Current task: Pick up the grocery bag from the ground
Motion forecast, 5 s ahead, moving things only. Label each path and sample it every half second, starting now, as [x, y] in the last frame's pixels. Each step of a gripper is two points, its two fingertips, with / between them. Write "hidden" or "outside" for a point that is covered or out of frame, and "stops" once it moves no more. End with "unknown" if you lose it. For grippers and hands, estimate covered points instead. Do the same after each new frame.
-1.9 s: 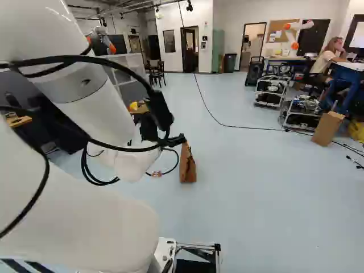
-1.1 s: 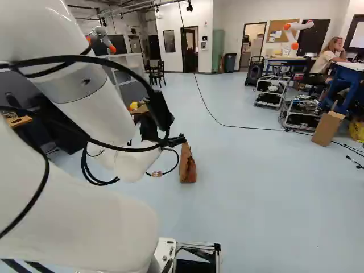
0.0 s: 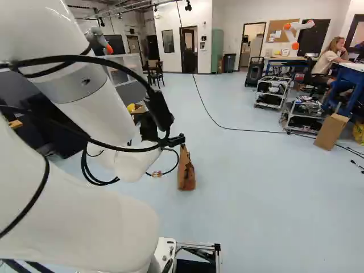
brown paper grocery bag: [186, 169] [185, 173] [184, 178] [183, 183] [182, 189] [182, 194] stops
robot's right gripper: [158, 136]/[183, 136] [158, 136]/[183, 136] [158, 136]/[183, 136] [158, 136]/[183, 136] [158, 136]/[183, 136] [158, 136]/[183, 136] [159, 133]/[184, 134] [161, 130]/[185, 130] [164, 129]/[186, 129] [166, 136]/[187, 136] [168, 144]/[188, 144]

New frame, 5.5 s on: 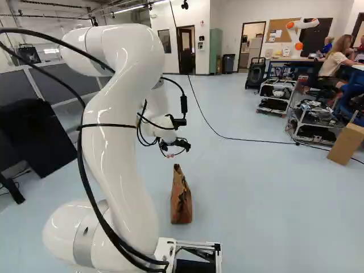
robot's right gripper: [169, 151]/[188, 152] [171, 157]/[189, 158] [170, 166]/[188, 166] [171, 170]/[189, 170] [171, 175]/[189, 172] [172, 179]/[189, 175] [172, 182]/[189, 178] [173, 185]/[189, 181] [173, 189]/[189, 184] [174, 191]/[190, 187] [177, 192]/[186, 189]

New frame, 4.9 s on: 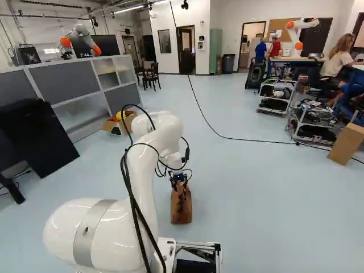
brown paper grocery bag: [181, 196] [181, 196] [182, 195] [182, 192] [182, 189] [182, 186] [181, 183] [181, 180] [180, 176] [180, 172] [180, 168]
robot's right gripper: [176, 192]/[188, 189] [182, 191]/[182, 191] [181, 189]/[182, 189] [181, 186]/[182, 186] [181, 183]/[181, 183] [180, 180]/[181, 180] [180, 176]/[181, 176] [180, 173]/[180, 173] [179, 169]/[180, 169] [179, 165]/[180, 165] [179, 161]/[179, 161]

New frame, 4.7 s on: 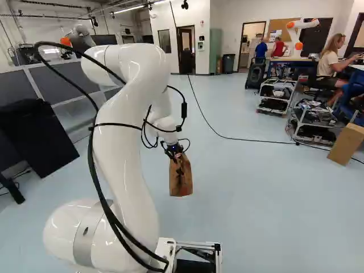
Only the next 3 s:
brown paper grocery bag: [180, 171] [179, 167] [180, 165] [179, 160] [178, 153] [177, 144] [174, 139]
robot's right gripper: [179, 164]/[179, 164] [178, 160]/[179, 160] [178, 159]/[179, 159] [178, 156]/[179, 156] [177, 151]/[178, 150] [176, 144]/[176, 144] [174, 139]/[175, 139]

